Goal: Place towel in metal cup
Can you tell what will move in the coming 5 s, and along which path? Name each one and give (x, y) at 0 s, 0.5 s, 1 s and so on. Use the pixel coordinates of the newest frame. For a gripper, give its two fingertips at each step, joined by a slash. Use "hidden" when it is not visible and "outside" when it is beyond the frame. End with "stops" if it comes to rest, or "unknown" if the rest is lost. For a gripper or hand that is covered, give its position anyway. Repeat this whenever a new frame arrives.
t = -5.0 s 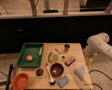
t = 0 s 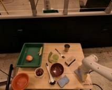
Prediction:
folded grey-blue towel: (80, 73) (80, 73) (80, 73) (80, 73) (80, 73) (80, 72) (80, 71) (80, 69) (80, 68) (81, 66) (81, 65)
robot's right gripper: (84, 80)/(80, 68) (84, 80)/(80, 68) (84, 80)/(80, 69) (84, 80)/(80, 68) (84, 80)/(80, 69) (83, 79)/(80, 70) (82, 76)/(82, 74) (83, 74)/(83, 73) (84, 72)/(84, 71) (83, 70)/(83, 69) (82, 68)/(82, 67)

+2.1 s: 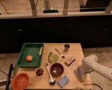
folded grey-blue towel: (80, 73) (80, 72) (80, 70) (80, 69) (81, 68) (81, 66) (81, 65) (80, 63) (79, 62) (79, 60) (78, 59)
robot's right gripper: (84, 80)/(80, 69) (83, 79)/(80, 71) (82, 75)/(82, 74) (84, 73)/(84, 72) (84, 72)/(84, 71) (83, 70)/(82, 69) (82, 68)/(81, 67) (81, 66)/(80, 65) (79, 63)/(79, 63) (79, 61)/(78, 61) (77, 59)/(77, 58)

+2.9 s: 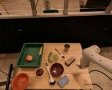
folded grey-blue towel: (81, 65) (80, 64) (79, 62) (79, 61) (78, 59) (78, 58) (77, 56) (76, 55) (76, 53) (75, 52) (74, 50)
robot's right gripper: (82, 68)/(82, 67) (81, 66)/(80, 65) (79, 64)/(79, 63) (79, 62)/(78, 61) (78, 59)/(78, 58) (77, 57)/(76, 56) (75, 55)/(75, 54) (75, 53)/(75, 53) stops

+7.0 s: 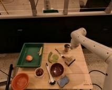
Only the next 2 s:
folded grey-blue towel: (72, 47) (70, 46) (69, 46) (68, 46) (67, 46)
robot's right gripper: (73, 49)/(72, 48) (71, 48)/(71, 47) (70, 47)/(70, 47) (69, 47)/(69, 47) (69, 47)/(68, 46)

